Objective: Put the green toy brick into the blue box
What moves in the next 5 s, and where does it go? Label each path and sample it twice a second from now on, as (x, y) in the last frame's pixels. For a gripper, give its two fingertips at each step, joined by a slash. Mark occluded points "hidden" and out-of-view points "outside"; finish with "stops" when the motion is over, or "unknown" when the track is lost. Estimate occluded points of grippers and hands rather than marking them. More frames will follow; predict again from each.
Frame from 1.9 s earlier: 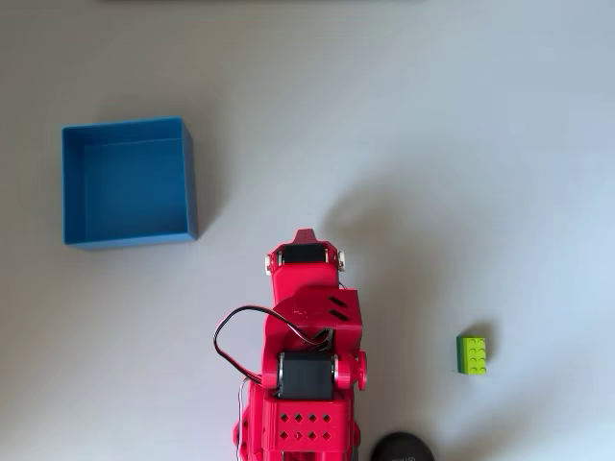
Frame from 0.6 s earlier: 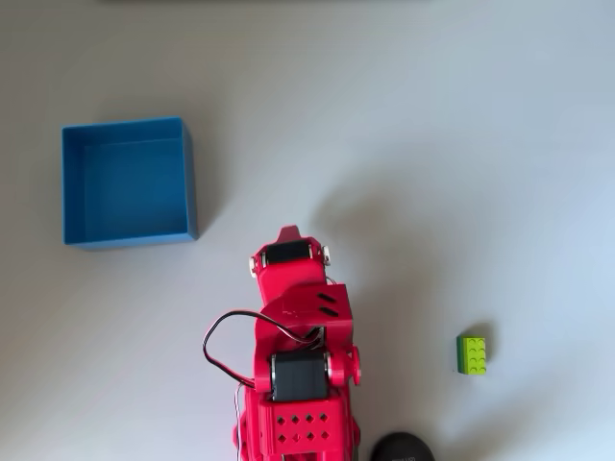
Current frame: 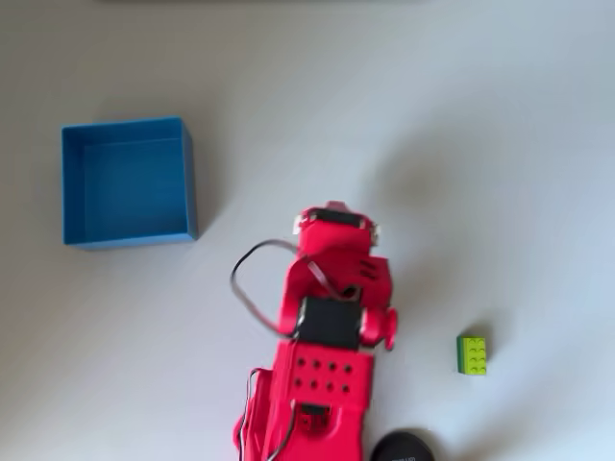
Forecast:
green toy brick: (472, 355) (472, 355) (472, 355) (472, 355) hidden (472, 355) (459, 352) (462, 312) (408, 233) hidden hidden
red robot gripper: (336, 203)/(335, 209) (391, 229)/(386, 238) (431, 253)/(418, 271) (468, 281)/(440, 306) (490, 319)/(452, 341) (490, 349)/(453, 363) (473, 355)/(447, 364) (474, 311)/(454, 325) (420, 228)/(407, 247) (295, 176)/(294, 198) (179, 174)/(189, 195)

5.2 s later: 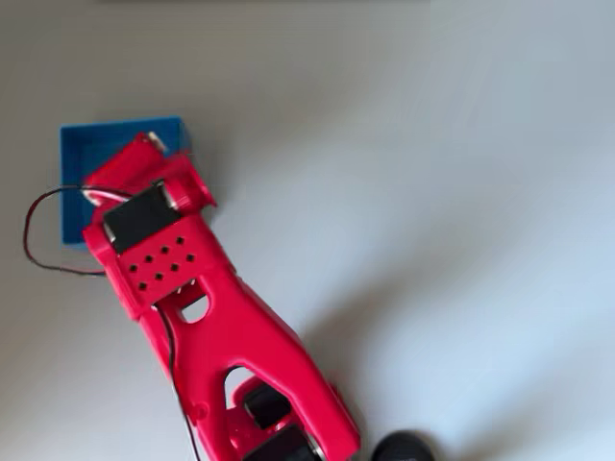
red robot gripper: (139, 184)/(152, 204) (143, 190)/(162, 218) (135, 179)/(161, 216) (168, 179)/(185, 206) (251, 174)/(258, 191) (297, 185)/(298, 195) (296, 216)/(297, 223) (298, 226)/(299, 233) stops

